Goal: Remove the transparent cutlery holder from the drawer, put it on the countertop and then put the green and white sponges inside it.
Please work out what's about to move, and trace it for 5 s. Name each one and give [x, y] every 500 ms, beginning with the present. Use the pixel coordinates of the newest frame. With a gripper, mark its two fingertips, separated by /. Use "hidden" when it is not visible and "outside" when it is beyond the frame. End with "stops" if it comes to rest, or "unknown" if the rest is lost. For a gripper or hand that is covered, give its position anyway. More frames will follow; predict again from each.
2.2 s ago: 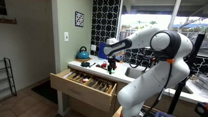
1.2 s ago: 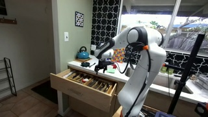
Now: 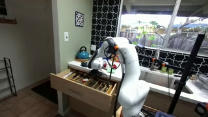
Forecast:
transparent cutlery holder: [92, 83] [92, 83] [92, 83] [92, 83] [92, 82] [90, 81] [91, 79] [94, 77] [98, 74] [100, 72] [102, 69]
gripper: [96, 80]/[90, 79] [95, 82]/[92, 81] [95, 83]/[95, 82] [95, 82]/[95, 82] [95, 82]/[94, 82] [93, 82]/[93, 82] [88, 78]/[88, 78] [97, 76]/[96, 76] [101, 74]/[101, 74] [102, 71]/[102, 71] [104, 68]/[104, 68]

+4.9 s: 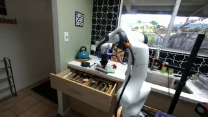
gripper: [104, 68]/[104, 68] [104, 68]/[104, 68] [104, 68]/[104, 68] [102, 68]/[102, 68] [102, 68]/[102, 68] [103, 65]/[101, 66] [103, 63]/[101, 65] [108, 62]/[104, 63] [113, 63]/[109, 64] [113, 67]/[109, 67] [113, 69]/[110, 69]

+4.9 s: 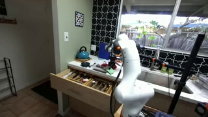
green sponge: [110, 71] [110, 71] [110, 71] [111, 70] [111, 69] [111, 67] [111, 64] [107, 62] [104, 65] [102, 68] [102, 70]
gripper: [113, 69]/[110, 69] [115, 69]/[111, 69] [116, 70]/[113, 70] [114, 71]/[112, 71] [114, 70]/[114, 70] [114, 67]/[114, 67] [114, 63]/[114, 63] [110, 61]/[110, 61] [107, 63]/[106, 63] [106, 64]/[105, 65] [108, 62]/[105, 63]

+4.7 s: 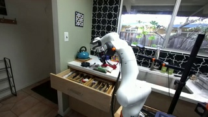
white sponge: [109, 69] [109, 69] [109, 69] [109, 69] [109, 69] [109, 69] [109, 68] [110, 64] [108, 61] [106, 61] [103, 61]
gripper: [106, 64]/[105, 65] [109, 62]/[106, 63] [111, 64]/[108, 64] [111, 67]/[108, 67] [111, 68]/[109, 68] [111, 69]/[110, 68] [111, 68]/[111, 68] [112, 63]/[112, 63] [110, 58]/[110, 58] [106, 59]/[106, 59] [105, 59]/[105, 59]

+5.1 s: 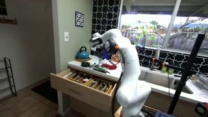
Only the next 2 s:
white sponge: [102, 61] [100, 63] [101, 65] stops
gripper: [104, 59]/[104, 59] [101, 60]/[101, 61] [103, 63]/[103, 63] [103, 64]/[103, 65] [103, 60]/[102, 63]

